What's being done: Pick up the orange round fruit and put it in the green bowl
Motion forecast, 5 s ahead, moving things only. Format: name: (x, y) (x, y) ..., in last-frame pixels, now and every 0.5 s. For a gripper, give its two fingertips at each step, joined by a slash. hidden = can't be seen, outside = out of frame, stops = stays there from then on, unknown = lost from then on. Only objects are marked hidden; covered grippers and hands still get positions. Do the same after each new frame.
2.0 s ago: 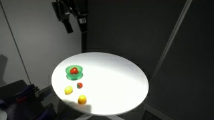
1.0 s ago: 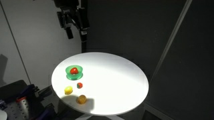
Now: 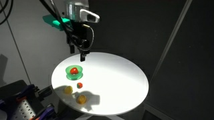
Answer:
gripper: (82, 61)/(73, 54) (84, 68)/(75, 61) (84, 74)/(76, 67) (86, 77)/(79, 70) (87, 78)/(80, 71) (87, 78)/(80, 71) (87, 81)/(80, 74) (88, 84)/(81, 77) (86, 88)/(80, 80) (84, 92)/(79, 84) (82, 96)/(77, 88)

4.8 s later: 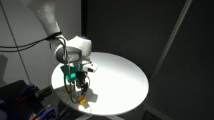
orange round fruit: (82, 99) (82, 99) (82, 99) (82, 99) (81, 100) (81, 100) (82, 101) (82, 102) (82, 100) (81, 95) (80, 89)
gripper: (83, 94)/(78, 86) (83, 97)/(78, 89) (84, 99)/(79, 90) (85, 100)/(80, 92) (85, 102)/(80, 94) (86, 103)/(81, 95) (87, 105)/(82, 96) (86, 104)/(83, 98) (85, 103)/(81, 97) (85, 97)/(81, 91) (84, 91)/(78, 86)

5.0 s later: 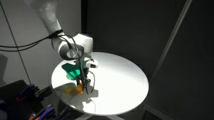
orange round fruit: (80, 89) (77, 80) (75, 75) (76, 72) (78, 71) (78, 70) (79, 70) (79, 70) (79, 68) stops
gripper: (84, 91)/(78, 86) (81, 82)/(75, 78) (78, 76)/(72, 73) (80, 73)/(73, 70) (81, 72)/(75, 69) (82, 71)/(76, 68) (82, 71)/(76, 68) (82, 71)/(76, 68) (82, 69)/(76, 67) stops

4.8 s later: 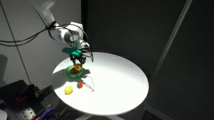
gripper: (81, 67)/(75, 65) (81, 68)/(76, 66) (83, 68)/(75, 65) (82, 68)/(74, 64) (80, 66)/(73, 62) (78, 64)/(70, 61) (76, 64)/(68, 60) (75, 61)/(67, 57) (73, 57)/(65, 53) (73, 54)/(65, 50) (73, 54)/(65, 50)

